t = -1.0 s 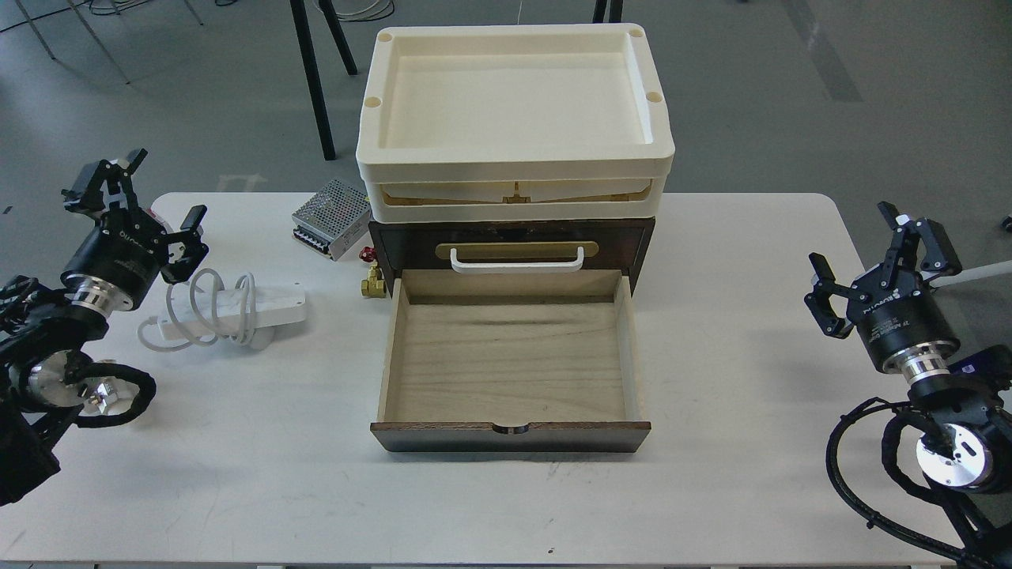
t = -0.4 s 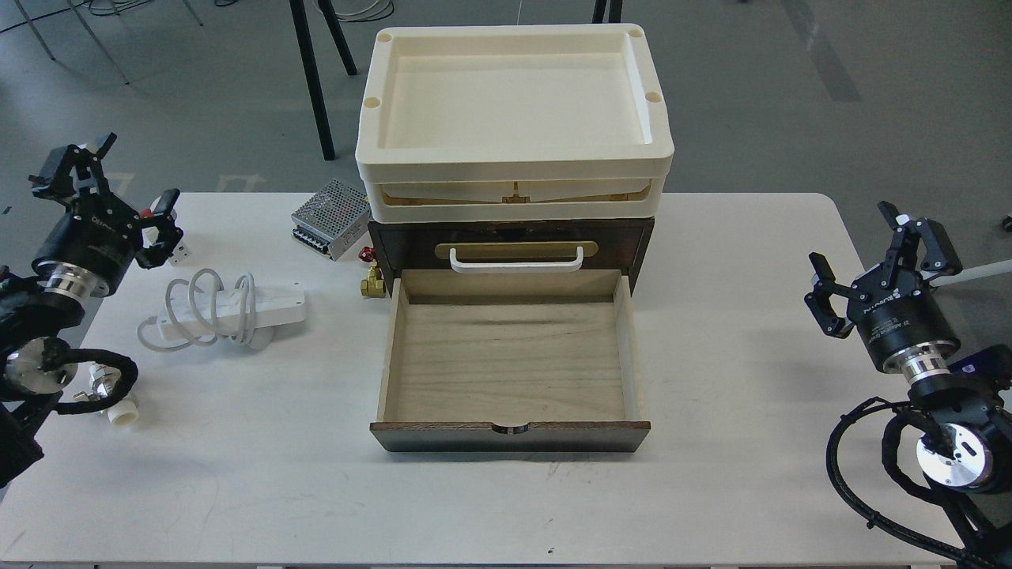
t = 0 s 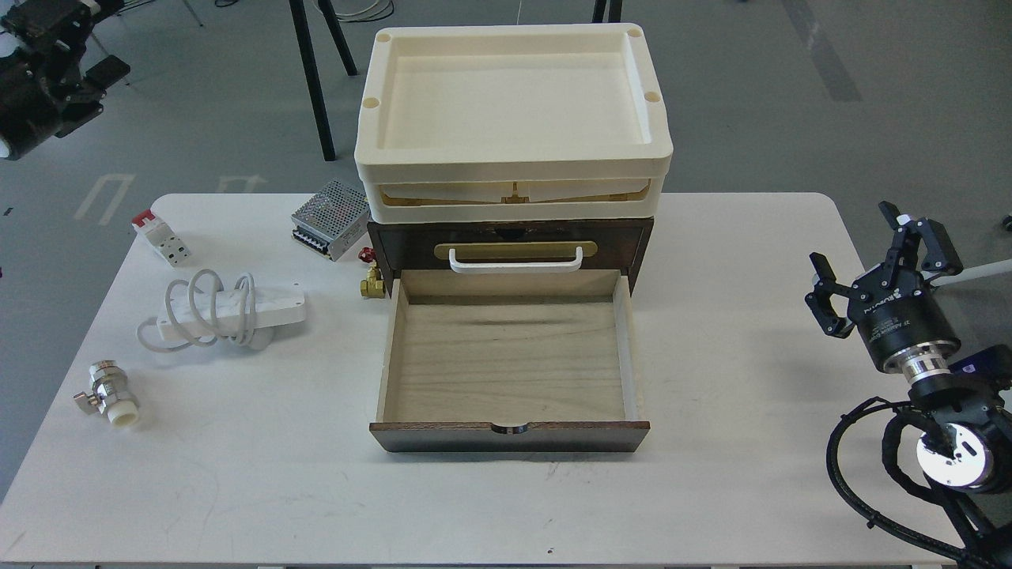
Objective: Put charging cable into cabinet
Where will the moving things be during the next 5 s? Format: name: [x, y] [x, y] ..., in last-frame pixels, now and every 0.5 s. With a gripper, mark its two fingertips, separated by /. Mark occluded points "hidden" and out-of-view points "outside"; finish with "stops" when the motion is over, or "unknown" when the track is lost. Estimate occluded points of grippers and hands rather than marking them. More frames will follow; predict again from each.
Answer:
white power strip with coiled cable: [226, 313] [226, 313] [226, 322] [227, 326] [219, 307] [124, 190] [55, 25] [366, 146] [507, 310] [503, 357] [513, 360]
robot's left gripper: [119, 3]/[124, 66] [268, 220]/[216, 215] [236, 323]/[182, 313] [229, 321]/[220, 319] [214, 292]/[214, 292] [96, 170]/[96, 171] outside [399, 15]/[399, 15] [510, 290]/[508, 289] [505, 333]/[503, 331] [523, 338]/[500, 328]

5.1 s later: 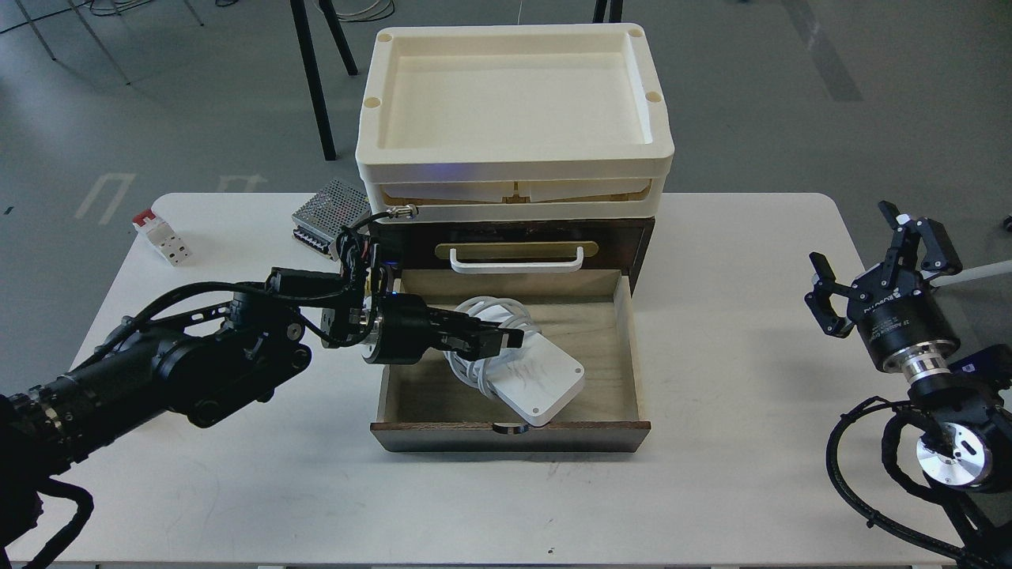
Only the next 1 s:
robot's left gripper: [523, 340]/[495, 327] [497, 292]/[464, 290] [318, 214]/[300, 247]

